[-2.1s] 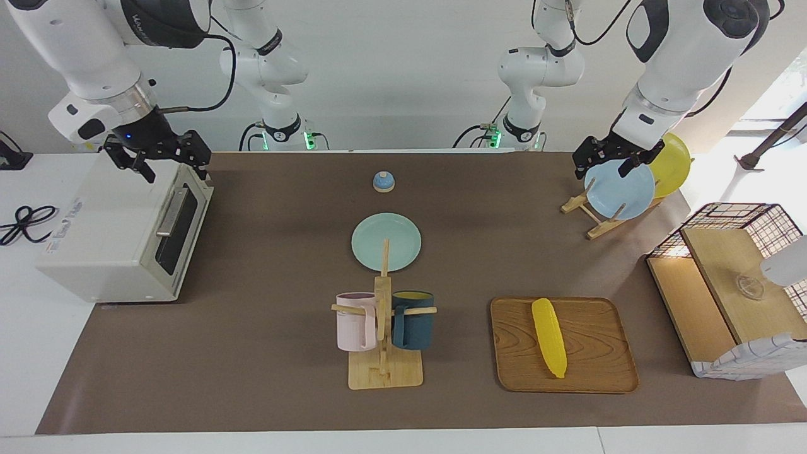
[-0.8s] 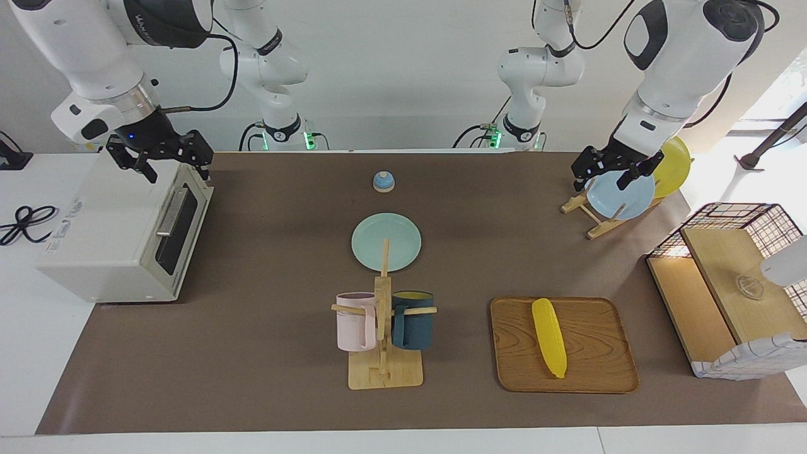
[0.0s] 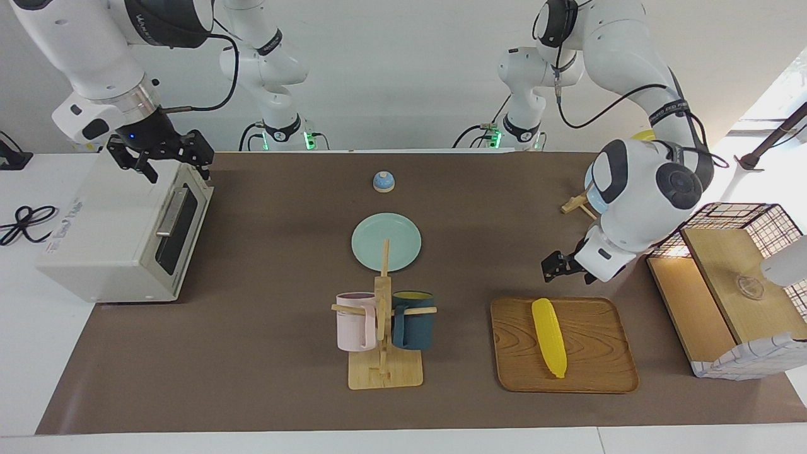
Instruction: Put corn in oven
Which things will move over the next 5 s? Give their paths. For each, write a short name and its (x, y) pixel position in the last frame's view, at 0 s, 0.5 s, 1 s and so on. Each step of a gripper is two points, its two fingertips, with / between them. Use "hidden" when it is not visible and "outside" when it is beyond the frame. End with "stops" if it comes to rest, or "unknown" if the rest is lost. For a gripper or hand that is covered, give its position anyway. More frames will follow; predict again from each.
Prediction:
yellow corn cob: (550, 337) (550, 337) (550, 337) (549, 335) (547, 331) (540, 295) (487, 254) (420, 242) (397, 240) (389, 239) (388, 238)
oven door with glass window: (180, 230) (180, 230) (180, 230) (180, 230) (180, 230) (182, 230) (192, 232) (208, 239) (218, 245) stops
robot's left gripper: (549, 281)/(586, 283) (537, 319)/(574, 322) (534, 329)/(571, 331) (531, 334)/(565, 336) (538, 334)/(559, 336) (539, 292)/(562, 293) (473, 244)/(495, 244) (404, 234)/(424, 234) (384, 244)/(403, 245) (378, 240)/(397, 241) (378, 239)/(408, 241)
robot's right gripper: (156, 179)/(204, 177) (154, 180)/(200, 178) (180, 200)/(188, 200) (171, 203)/(172, 203) (169, 208)/(169, 208) (173, 209)/(174, 209) (204, 217)/(205, 217) (240, 239)/(241, 239) (254, 252)/(254, 252) (258, 255)/(258, 255) (273, 254)/(279, 254)

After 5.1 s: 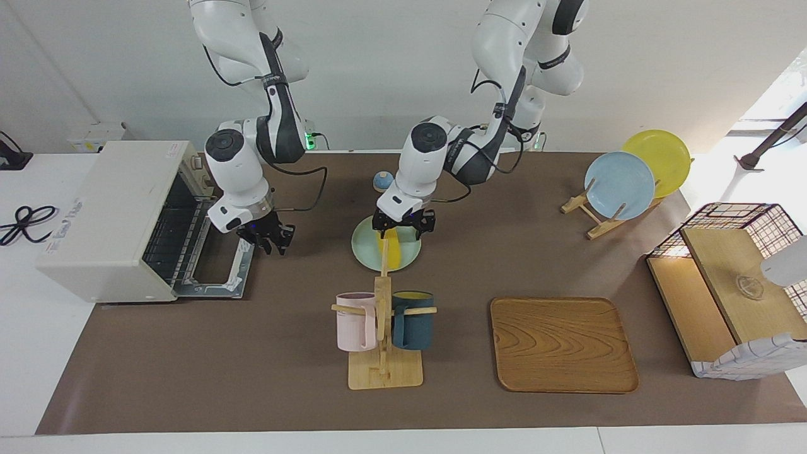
yellow corn cob: (388, 238) (388, 238) (388, 238) (388, 238) (388, 238) (383, 237) (369, 236) (345, 238) (282, 234) (212, 228) (183, 226)
light green plate: (386, 242) (386, 242) (386, 242) (386, 242) (386, 242) (381, 242) (370, 240) (347, 241) (282, 237) (214, 231) (185, 230)
robot's left gripper: (381, 239)/(414, 240) (466, 236)/(501, 232) (557, 220)/(595, 216) (578, 191)/(618, 189) (576, 181)/(616, 178) (584, 179)/(625, 178) stops
robot's right gripper: (271, 253)/(281, 253) (275, 247)/(311, 245) (363, 227)/(399, 227) (418, 240)/(452, 241) (411, 244)/(441, 246) (412, 245)/(420, 245) (403, 242)/(404, 242) (386, 240)/(387, 240) (318, 245)/(319, 246) (247, 232)/(248, 232) (219, 236)/(220, 236)

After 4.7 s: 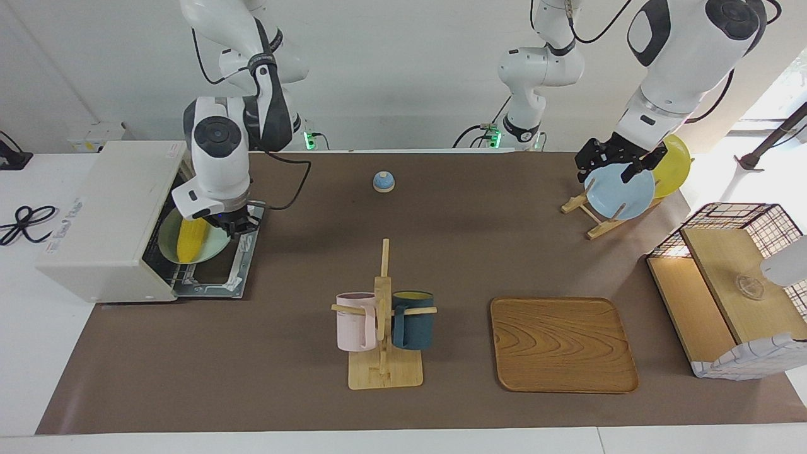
yellow corn cob: (194, 230) (178, 224) (180, 223) (180, 222) (182, 222) (183, 222) (183, 222) (183, 222) (181, 221) (169, 221) hidden
light green plate: (195, 232) (180, 228) (179, 226) (179, 226) (181, 226) (182, 226) (182, 226) (182, 226) (179, 225) (169, 224) hidden
oven door with glass window: (221, 248) (221, 248) (221, 248) (221, 248) (221, 248) (221, 248) (221, 248) (221, 248) (219, 246) (207, 238) (188, 231)
robot's right gripper: (230, 236)/(231, 236) (212, 233)/(213, 233) (212, 232)/(213, 232) (205, 232)/(217, 234) (217, 231)/(230, 234) (256, 244)/(256, 244) (264, 252)/(264, 252) (259, 252)/(259, 252) (257, 251)/(257, 251) (235, 237)/(236, 237) (187, 217)/(188, 217)

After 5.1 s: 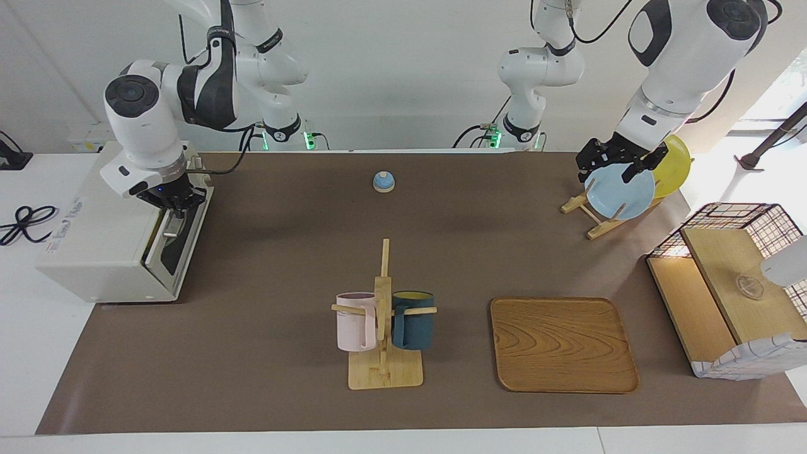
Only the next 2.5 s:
robot's right gripper: (180, 215)/(180, 215) (173, 194)/(175, 194) (206, 186)/(223, 185) (200, 174)/(245, 171) stops

